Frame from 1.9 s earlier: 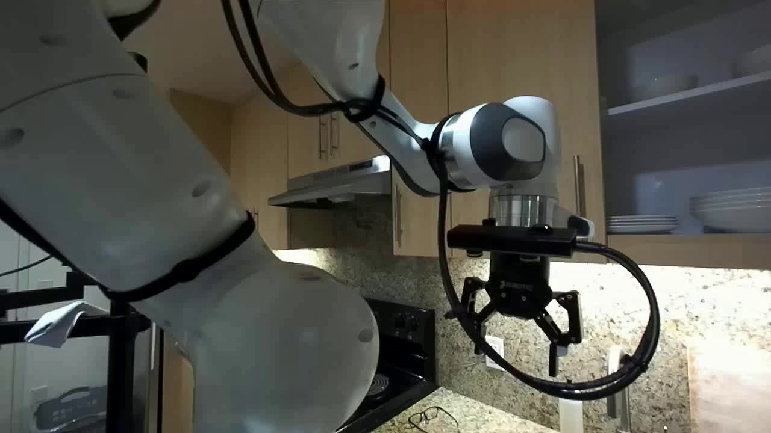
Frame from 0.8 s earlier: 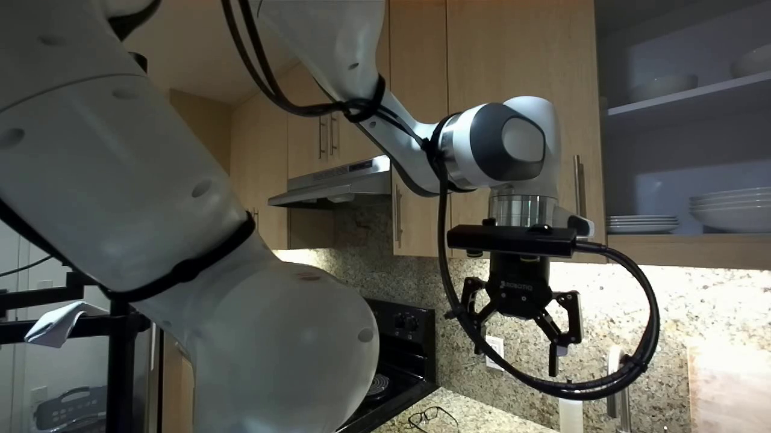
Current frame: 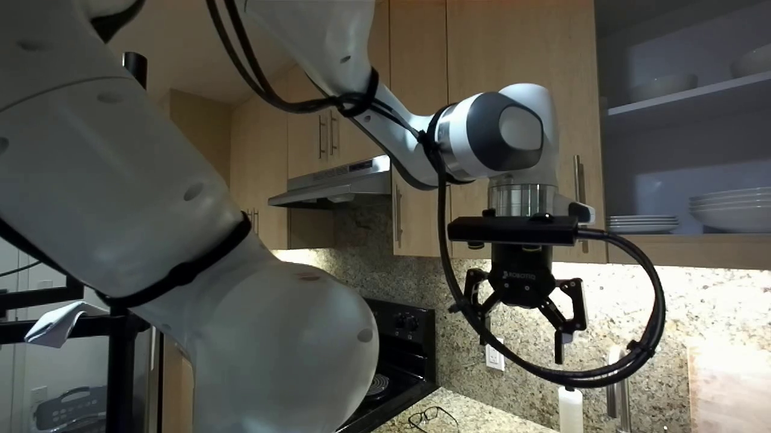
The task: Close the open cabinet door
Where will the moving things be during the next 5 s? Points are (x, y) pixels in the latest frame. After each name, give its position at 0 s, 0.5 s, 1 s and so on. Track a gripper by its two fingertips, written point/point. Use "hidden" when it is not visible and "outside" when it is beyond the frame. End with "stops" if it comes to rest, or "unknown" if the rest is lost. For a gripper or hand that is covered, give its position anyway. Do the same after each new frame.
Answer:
gripper: (557, 361)/(489, 345) (581, 342)/(507, 334) (618, 308)/(536, 307) (694, 240)/(592, 251) outside/(688, 166) outside outside outside outside outside outside

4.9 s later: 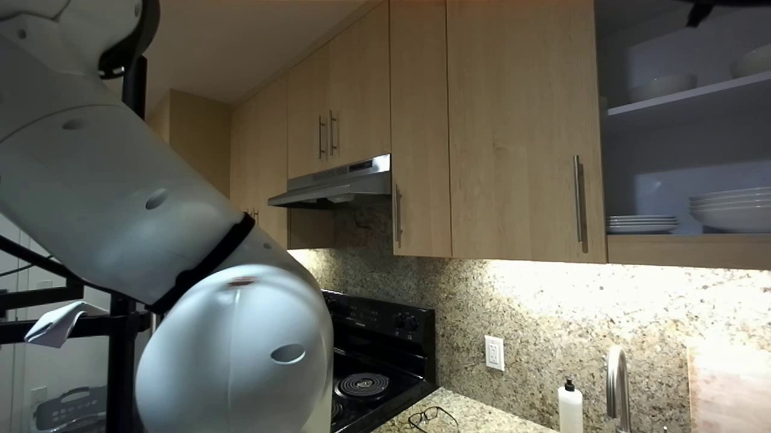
wooden cabinet door with metal handle: hidden hidden hidden hidden hidden hidden hidden (747, 147) (730, 145) (712, 143) (698, 140)
gripper: outside outside outside outside outside outside outside outside (725, 12)/(724, 12) (688, 34)/(687, 34) (695, 40)/(694, 41)

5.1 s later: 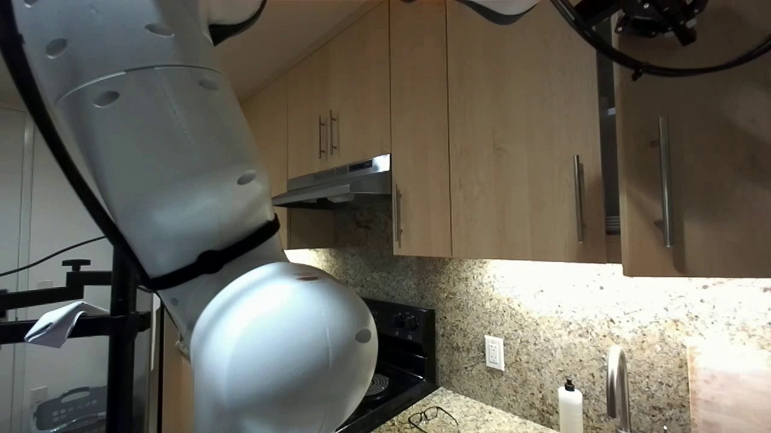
gripper: (689, 42)/(689, 42) (663, 44)/(663, 45) (663, 72)/(662, 72) (656, 99)/(655, 99) (658, 139)/(657, 139) (675, 161)/(674, 161) (646, 190)/(645, 190) (609, 199)/(608, 199) (566, 201)/(565, 201) (559, 193)/(559, 193) (565, 193)/(565, 193)

